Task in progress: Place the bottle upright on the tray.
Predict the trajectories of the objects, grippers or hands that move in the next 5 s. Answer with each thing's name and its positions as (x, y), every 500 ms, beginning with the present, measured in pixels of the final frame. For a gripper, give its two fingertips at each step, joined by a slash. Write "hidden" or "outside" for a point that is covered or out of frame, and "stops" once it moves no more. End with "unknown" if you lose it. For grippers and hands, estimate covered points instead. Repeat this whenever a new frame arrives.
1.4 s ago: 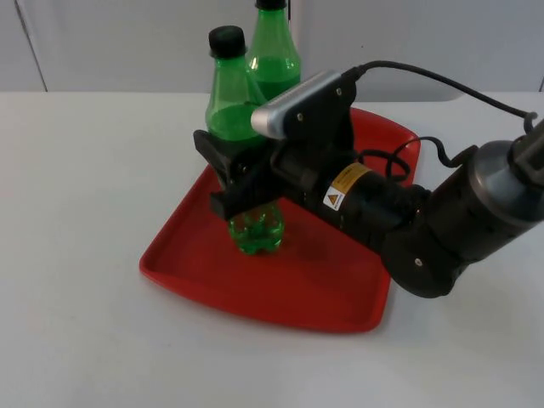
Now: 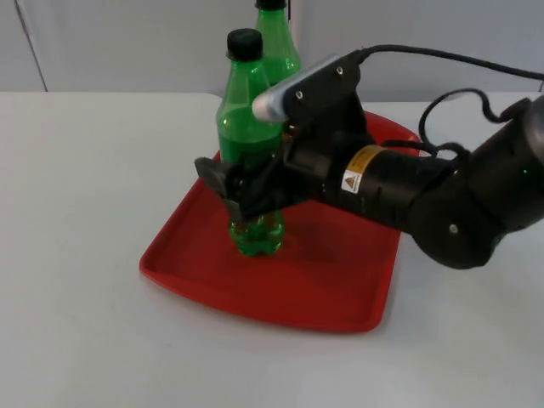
robot's right gripper: (214, 164)/(273, 128) (263, 212)/(323, 179) (339, 242)/(402, 202) (404, 217)/(475, 176) outside outside stops

